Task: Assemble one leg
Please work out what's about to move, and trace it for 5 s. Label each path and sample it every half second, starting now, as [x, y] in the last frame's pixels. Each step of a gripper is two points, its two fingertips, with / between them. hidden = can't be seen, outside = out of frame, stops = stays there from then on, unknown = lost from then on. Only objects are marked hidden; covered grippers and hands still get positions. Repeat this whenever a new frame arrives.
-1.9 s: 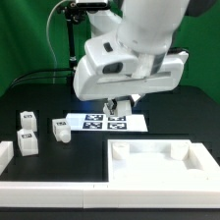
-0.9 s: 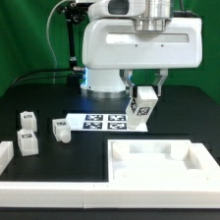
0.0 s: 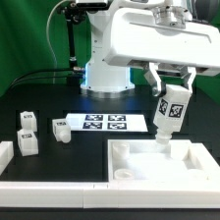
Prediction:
white table leg with tags: [172, 112] [198, 120] [204, 122] [201, 137] [201, 148] [199, 152] [193, 154] [190, 153] [191, 153] [194, 153] [197, 153]
white square tabletop: [157, 164] [157, 164] [157, 164] [157, 164] [157, 164] [155, 164] [152, 163] [151, 163] [152, 163] [154, 164] [156, 164]
gripper: [165, 94]/[182, 96] [180, 106]/[198, 105] [197, 103]/[215, 102] [193, 122]/[210, 121] [194, 131]/[211, 129] [193, 139]/[210, 138] [185, 141]/[204, 139] [178, 135]/[216, 131] [174, 142]/[215, 136] [181, 147]/[216, 143] [188, 146]/[208, 145]

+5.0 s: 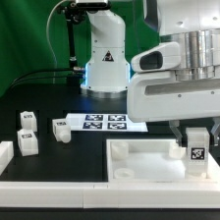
white table leg with tags: [197, 153] [196, 153] [197, 155] [198, 155] [198, 155] [198, 156] [197, 156] [198, 157] [199, 157] stops
gripper: [188, 146]/[208, 145] [191, 144]/[206, 148] [193, 142]/[215, 150] [182, 144]/outside [178, 148]/outside [189, 146]/[211, 146] [196, 144]/[209, 149] [196, 145]/[208, 149] [181, 146]/outside [181, 148]/outside [191, 147]/[211, 147]

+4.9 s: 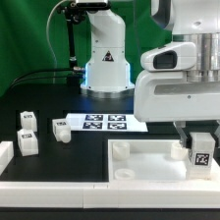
gripper: [191, 147]/[212, 147] [192, 144]/[209, 148] [199, 144]/[208, 150] [179, 144]/[217, 151] [179, 147]/outside [191, 147]/[218, 148] [190, 145]/[207, 149] [192, 144]/[199, 150] [184, 144]/[217, 152] [179, 146]/outside [186, 148]/[212, 148]

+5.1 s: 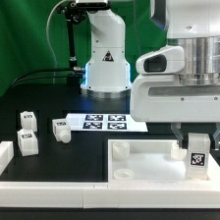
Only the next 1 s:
white table leg with tags: [198, 158] [188, 157] [172, 156]
white square tabletop: [157, 164] [151, 162] [141, 159]
gripper: [187, 148]/[211, 148] [182, 146]/[200, 150] [167, 144]/[183, 150]

